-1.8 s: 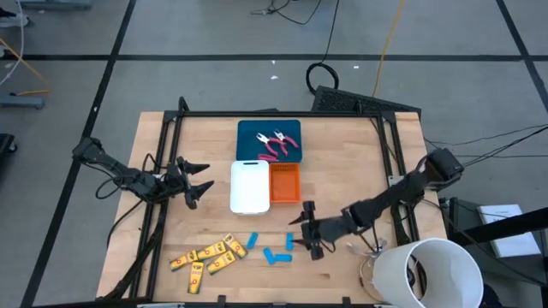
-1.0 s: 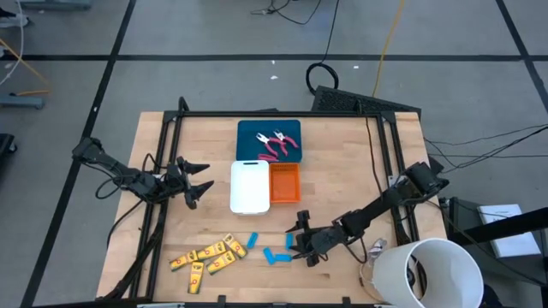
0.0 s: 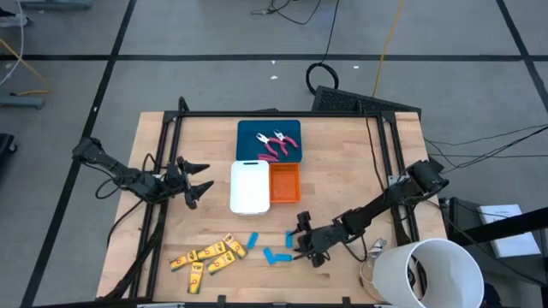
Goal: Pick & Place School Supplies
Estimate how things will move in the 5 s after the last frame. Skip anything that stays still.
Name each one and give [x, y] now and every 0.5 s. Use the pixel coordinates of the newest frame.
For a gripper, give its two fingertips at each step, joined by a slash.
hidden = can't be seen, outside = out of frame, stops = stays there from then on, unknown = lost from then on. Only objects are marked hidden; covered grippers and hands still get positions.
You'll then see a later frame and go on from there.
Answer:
yellow glue stick package: [183, 260] [183, 260] [183, 260] [183, 260] [183, 260] [183, 260] [184, 260] [188, 260] [193, 259] [196, 258] [208, 243]
robot's left gripper: [209, 165]/[214, 181] [209, 165]/[214, 181] [209, 165]/[214, 181] [210, 165]/[213, 180] [215, 201]/[215, 218] [190, 244]/[192, 263] [179, 250]/[184, 268] [182, 254]/[186, 268] [188, 254]/[190, 263] [189, 254]/[191, 260] [202, 239]/[204, 246]
robot's right gripper: [294, 248]/[290, 235] [287, 232]/[285, 219] [293, 225]/[293, 210] [310, 194]/[313, 179] [314, 189]/[316, 174] [313, 185]/[316, 170] stops

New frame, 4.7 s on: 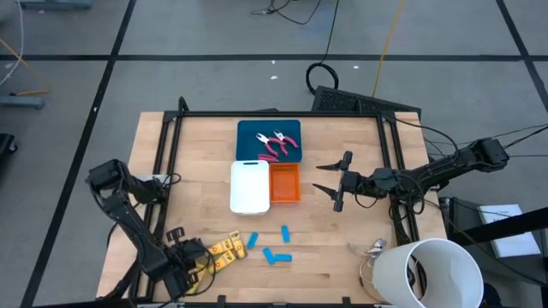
yellow glue stick package: [197, 258] [216, 233] [235, 208] hidden hidden hidden hidden hidden [249, 181] stops
robot's left gripper: [191, 249]/[193, 256] [212, 226]/[216, 232] [234, 204]/[237, 210] [242, 180]/[246, 185] [245, 178]/[249, 183] [246, 176]/[250, 180] [243, 173]/[250, 185] [240, 195]/[246, 208] [209, 254]/[215, 268] [190, 272]/[201, 283] [190, 277]/[202, 286]
robot's right gripper: [313, 183]/[316, 168] [313, 183]/[316, 168] [313, 183]/[316, 168] [313, 183]/[316, 168] [313, 183]/[316, 168] [313, 183]/[316, 168] [313, 183]/[316, 168] [313, 183]/[316, 168] [313, 183]/[316, 167] [315, 178]/[319, 162] [315, 173]/[320, 157]

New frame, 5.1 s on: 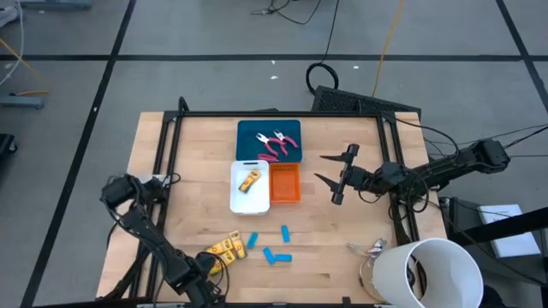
yellow glue stick package: hidden hidden hidden [201, 271] [205, 264] hidden [227, 239] hidden hidden hidden hidden
robot's left gripper: [192, 282]/[204, 292] [179, 273]/[192, 282] [185, 271]/[196, 282] [187, 273]/[195, 281] [188, 266]/[195, 274] [200, 255]/[207, 262] [219, 234]/[225, 242] [233, 208]/[238, 217] [244, 191]/[247, 200] [243, 175]/[248, 182] [248, 181]/[253, 188]

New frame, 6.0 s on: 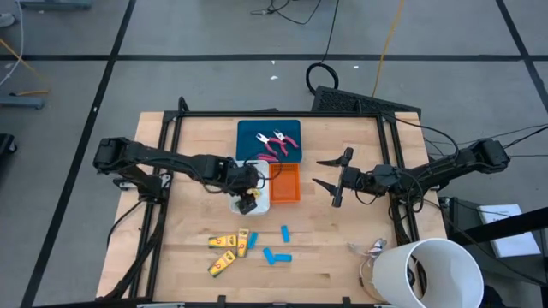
robot's left gripper: [248, 186]/[255, 200] [235, 197]/[241, 214] [222, 221]/[228, 236] [234, 224]/[241, 237] [238, 230]/[246, 239] [240, 235]/[248, 245] [242, 236]/[246, 241] [246, 235]/[246, 236] [247, 236]/[247, 236] [248, 236]/[248, 236] [250, 230]/[250, 230]

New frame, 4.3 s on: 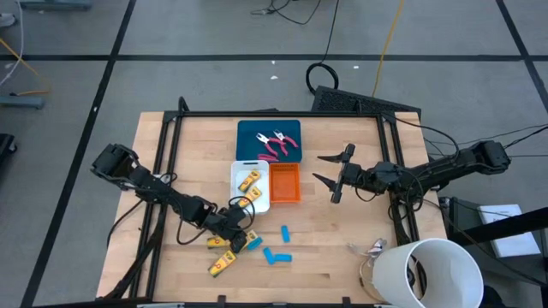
yellow glue stick package: [246, 241] [248, 238] [247, 229] [247, 206] [247, 172] [252, 170] [257, 175] [260, 176] [261, 179] stops
robot's left gripper: [247, 236]/[247, 236] [250, 232]/[250, 232] [249, 223]/[249, 223] [248, 197]/[248, 197] [247, 165]/[247, 165] [248, 161]/[248, 161] [256, 167]/[256, 167] [259, 172]/[260, 172] [256, 173]/[256, 173] [258, 178]/[259, 179] [253, 193]/[256, 200]

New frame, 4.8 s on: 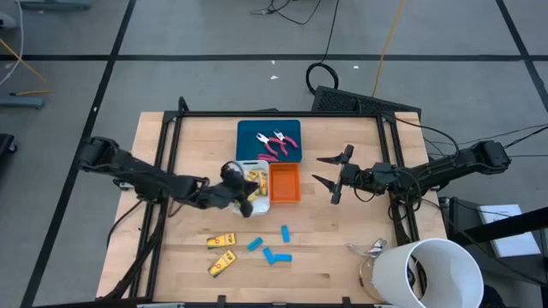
robot's left gripper: [258, 183]/[260, 185] [240, 227]/[239, 241] [216, 236]/[217, 247] [214, 236]/[216, 248] [218, 240]/[219, 252] [212, 237]/[214, 248] [216, 233]/[218, 245] [217, 235]/[218, 241] [217, 233]/[220, 242] [220, 223]/[226, 238] [231, 222]/[235, 238]

